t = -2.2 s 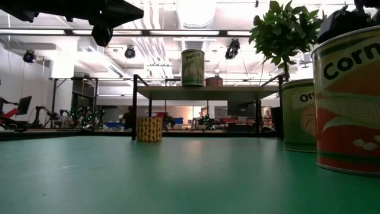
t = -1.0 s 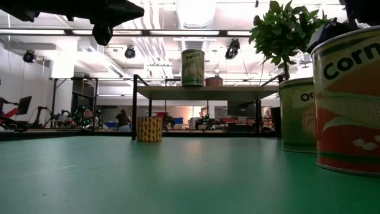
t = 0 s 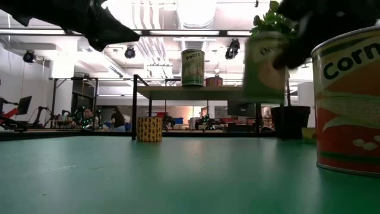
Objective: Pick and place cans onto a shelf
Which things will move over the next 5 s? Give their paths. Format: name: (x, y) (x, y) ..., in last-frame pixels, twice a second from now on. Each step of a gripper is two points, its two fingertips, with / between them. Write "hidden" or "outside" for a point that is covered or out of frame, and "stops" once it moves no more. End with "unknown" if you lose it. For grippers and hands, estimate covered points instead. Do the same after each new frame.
green oranges can: (266, 68) (232, 33) (193, 21) (158, 12) (145, 25) (152, 55) (154, 64) (155, 70) (164, 69) (170, 69) (170, 69)
robot's left gripper: (138, 37)/(138, 37) (134, 46)/(134, 46) (123, 36)/(123, 36) (110, 17)/(110, 17) (105, 11)/(105, 11) (104, 10)/(104, 10) (104, 10)/(104, 10) (104, 10)/(104, 10) (104, 10)/(104, 10) (109, 9)/(109, 9) outside
robot's right gripper: (276, 66)/(264, 74) (238, 32)/(232, 41) (194, 18)/(192, 22) (158, 8)/(162, 12) (143, 21)/(152, 23) (149, 55)/(158, 54) (151, 62)/(161, 61) (151, 62)/(162, 61) (164, 35)/(173, 37) outside/(186, 6) outside/(208, 5)

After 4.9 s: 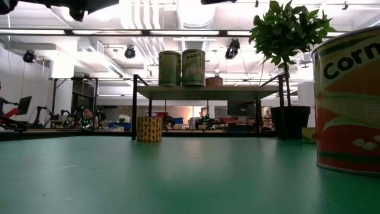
robot's left gripper: (119, 2)/(119, 2) (146, 7)/(146, 7) (164, 37)/(164, 37) (159, 51)/(159, 51) (165, 48)/(165, 48) (164, 54)/(164, 54) (157, 49)/(157, 49) (166, 48)/(166, 48) (159, 50)/(159, 50) (163, 54)/(163, 54) (159, 52)/(159, 52)
robot's right gripper: outside/(201, 3) outside outside outside stops

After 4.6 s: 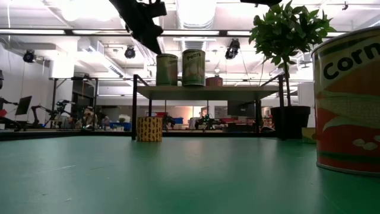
robot's left gripper: (160, 54)/(160, 54) (162, 52)/(162, 52) (158, 54)/(158, 54) (159, 45)/(159, 45) (167, 36)/(167, 36) (163, 53)/(163, 53) (163, 63)/(163, 63) (166, 69)/(166, 69) (167, 69)/(167, 69) (166, 66)/(166, 66) (167, 65)/(167, 65)

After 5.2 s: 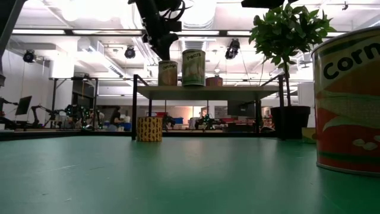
red and yellow corn can: (355, 101) (355, 101) (355, 101) (355, 101) (355, 101) (355, 101) (355, 101) (355, 101) (353, 101) (315, 105) (278, 108)
robot's left gripper: (168, 64)/(168, 64) (168, 60)/(168, 60) (167, 64)/(167, 64) (169, 62)/(169, 62) (170, 55)/(170, 55) (178, 26)/(178, 26) (155, 21)/(155, 21) (155, 22)/(155, 22) (160, 10)/(160, 10) (162, 8)/(162, 8) (163, 23)/(163, 23)
robot's right gripper: outside/(242, 4) outside/(242, 4) outside/(242, 4) outside/(242, 4) outside/(242, 4) outside/(243, 8) (263, 13)/(253, 33) (370, 56)/(337, 77) outside/(373, 109) outside/(329, 113) (284, 89)/(254, 101)

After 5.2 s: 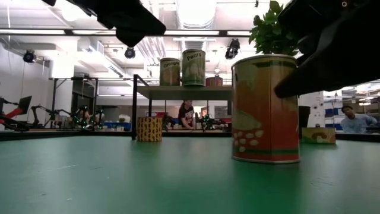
red and yellow corn can: (265, 109) (245, 86) (225, 63) (205, 40) (204, 32) (202, 27) (201, 26) (194, 23) (174, 21) (149, 31) (154, 46)
robot's left gripper: (163, 29)/(163, 29) (171, 15)/(171, 15) (177, 1)/outside (177, 25)/(181, 11) (184, 40)/(190, 28) (191, 42)/(199, 32) (190, 41)/(198, 34) (184, 34)/(193, 26) (160, 27)/(171, 24) (136, 38)/(153, 36) (143, 56)/(160, 49)
robot's right gripper: (284, 93)/(254, 103) (265, 49)/(243, 64) (220, 26)/(209, 37) (210, 30)/(204, 35) (210, 21)/(202, 29) (209, 14)/(201, 22) (209, 13)/(200, 24) outside/(208, 11) outside/(211, 9) outside/(211, 7) outside/(211, 6)

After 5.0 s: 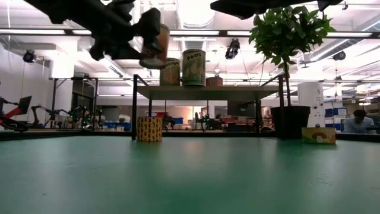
red and yellow corn can: (154, 46) (162, 62) (164, 65) stops
robot's left gripper: (143, 56)/(160, 49) (153, 70)/(169, 67) (152, 72)/(169, 69) (151, 73)/(169, 70) (150, 73)/(169, 70) (150, 73)/(169, 70) (151, 77)/(170, 75) (152, 76)/(173, 71) (153, 74)/(174, 69) (152, 64)/(172, 59) (149, 40)/(167, 37)

